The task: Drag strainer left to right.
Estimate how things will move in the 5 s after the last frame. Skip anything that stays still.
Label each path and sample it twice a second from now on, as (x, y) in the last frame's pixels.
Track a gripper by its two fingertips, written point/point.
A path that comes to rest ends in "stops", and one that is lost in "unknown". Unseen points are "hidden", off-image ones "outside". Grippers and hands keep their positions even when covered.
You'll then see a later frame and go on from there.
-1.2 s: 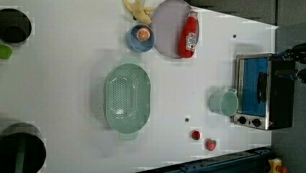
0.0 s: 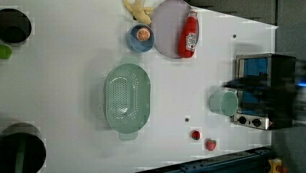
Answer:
green oval strainer: (127, 98) (127, 98) (127, 98) (127, 98) (130, 97) (136, 98) (145, 96) (157, 96) (169, 96) (181, 96) (193, 96)
black robot gripper: (222, 86)/(240, 101) (151, 98)/(166, 120) (131, 95)/(141, 119) (124, 88)/(130, 112) (136, 81)/(140, 103) (141, 82)/(144, 104) (151, 81)/(154, 103) (163, 81)/(166, 103) (175, 82)/(177, 103) (185, 82)/(188, 102) (196, 81)/(199, 101)

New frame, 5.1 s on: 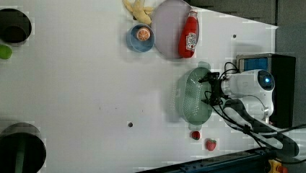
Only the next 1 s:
green oval strainer: (196, 96) (203, 96) (205, 96)
black robot gripper: (198, 81)/(201, 100) (208, 83)/(210, 102) (206, 89)/(212, 108)

